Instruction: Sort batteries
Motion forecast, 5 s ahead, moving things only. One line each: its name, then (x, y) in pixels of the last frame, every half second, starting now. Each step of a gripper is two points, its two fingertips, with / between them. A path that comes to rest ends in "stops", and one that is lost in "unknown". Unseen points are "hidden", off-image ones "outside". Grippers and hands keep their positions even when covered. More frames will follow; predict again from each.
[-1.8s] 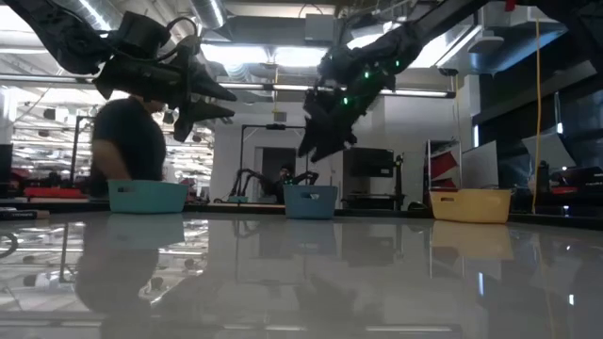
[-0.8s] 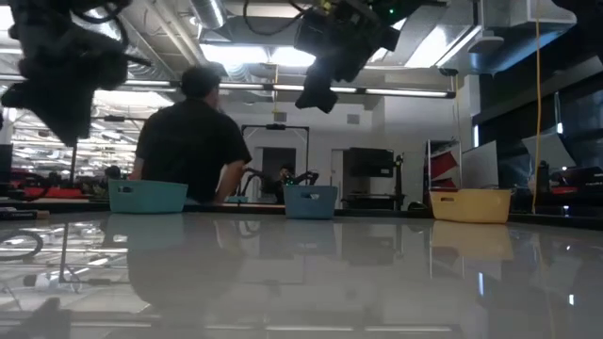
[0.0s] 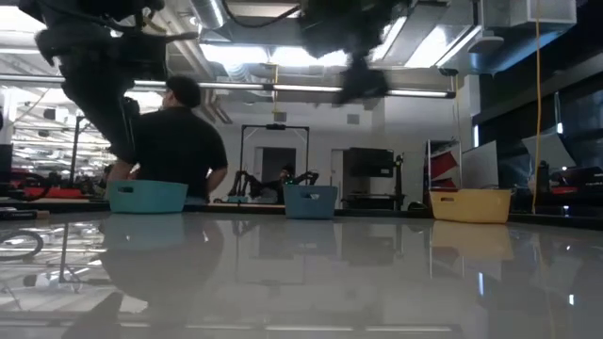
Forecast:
robot's left gripper: (132, 156)/(127, 150) (158, 139)/(152, 130) (194, 102)/(190, 86) (192, 105)/(190, 89) (193, 107)/(194, 90) (193, 107)/(194, 90) (194, 106)/(194, 90) (201, 98)/(201, 81) (217, 80)/(212, 64) (226, 88)/(227, 74) (245, 70)/(249, 55)
robot's right gripper: (320, 59)/(339, 102) outside outside outside outside outside outside outside (481, 132)/(483, 132) (464, 154)/(466, 154) (463, 194)/(465, 194)

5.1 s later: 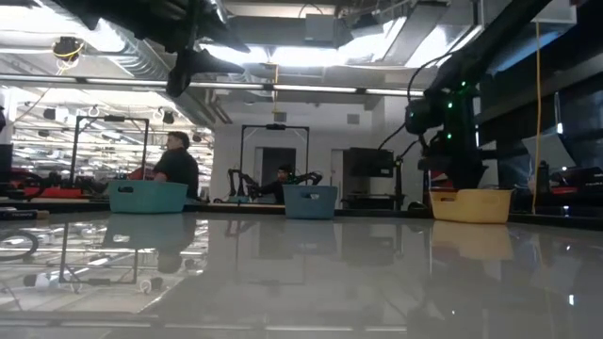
robot's left gripper: (244, 71)/(249, 55) (240, 66)/(246, 50) (206, 113)/(211, 102) (210, 111)/(213, 101) (216, 110)/(220, 101) (218, 109)/(222, 99) (219, 116)/(224, 107) (228, 115)/(234, 106) stops
robot's right gripper: (463, 201)/(466, 200) (462, 196)/(475, 192) (438, 125)/(452, 129) (530, 99)/(546, 107) outside outside outside outside outside outside outside

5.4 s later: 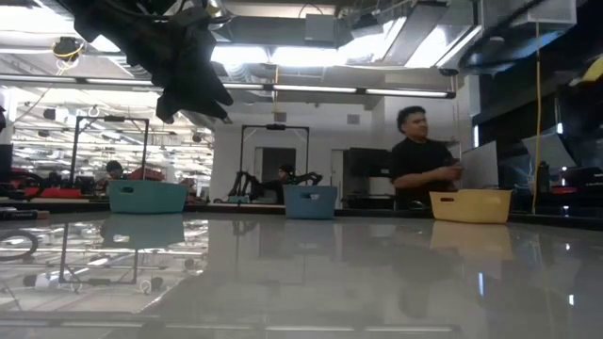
small silver battery: hidden hidden hidden hidden hidden hidden hidden hidden hidden (514, 140) (476, 157)
robot's left gripper: (226, 116)/(231, 106) (225, 117)/(229, 107) (225, 126)/(230, 117) (229, 123)/(234, 113) (228, 123)/(233, 112) (264, 58)/(267, 44) (269, 28)/(271, 13) (267, 32)/(269, 18) (267, 32)/(269, 18) (267, 32)/(269, 17) (267, 14)/outside
robot's right gripper: outside outside outside outside (566, 71)/(575, 81) (601, 139)/outside outside outside outside (510, 137)/(513, 138) (472, 156)/(474, 156)

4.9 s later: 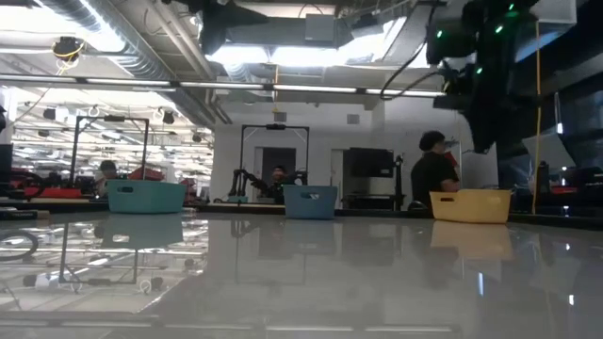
small silver battery: (481, 150) (458, 186) hidden hidden hidden hidden hidden hidden hidden hidden hidden
robot's left gripper: (267, 19)/(269, 1) outside (251, 5)/outside (85, 76)/(76, 53) outside outside outside outside outside outside outside
robot's right gripper: (479, 151)/(480, 151) (468, 186)/(471, 186) (455, 193)/(465, 192) (410, 119)/(420, 123) (399, 80)/(407, 89) stops

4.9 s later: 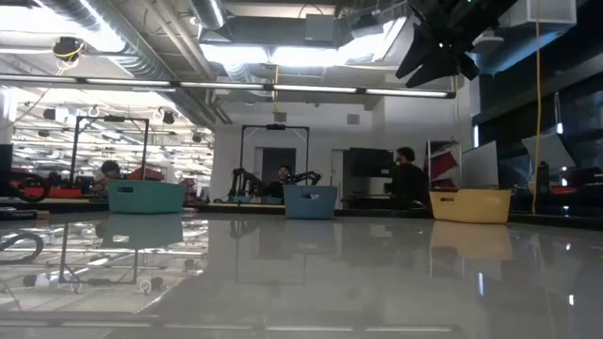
robot's left gripper: outside (150, 76)/(149, 60) (282, 121)/(295, 110) (302, 176)/(316, 171) (303, 177)/(315, 174) (297, 180)/(314, 173) (291, 177)/(312, 166) (215, 101)/(206, 78) outside outside outside
robot's right gripper: (397, 78)/(407, 87) (397, 77)/(406, 86) (394, 74)/(404, 85) (386, 89)/(398, 101) (388, 84)/(400, 96) stops

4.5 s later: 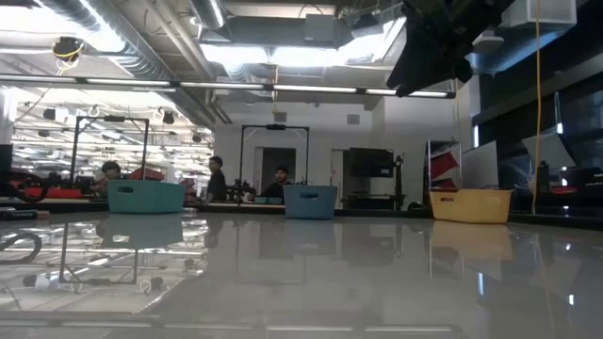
small dark battery: hidden hidden hidden hidden hidden hidden hidden hidden hidden (232, 95) (286, 151)
robot's left gripper: outside outside outside outside outside outside outside outside outside (211, 93)/(212, 91) (292, 150)/(295, 148)
robot's right gripper: (390, 86)/(398, 95) (390, 86)/(398, 95) (390, 86)/(398, 95) (390, 86)/(398, 95) (390, 86)/(398, 95) (389, 86)/(398, 95) (389, 86)/(398, 95) (389, 86)/(398, 94) (389, 86)/(398, 94) (388, 85)/(397, 93) (378, 73)/(388, 84)

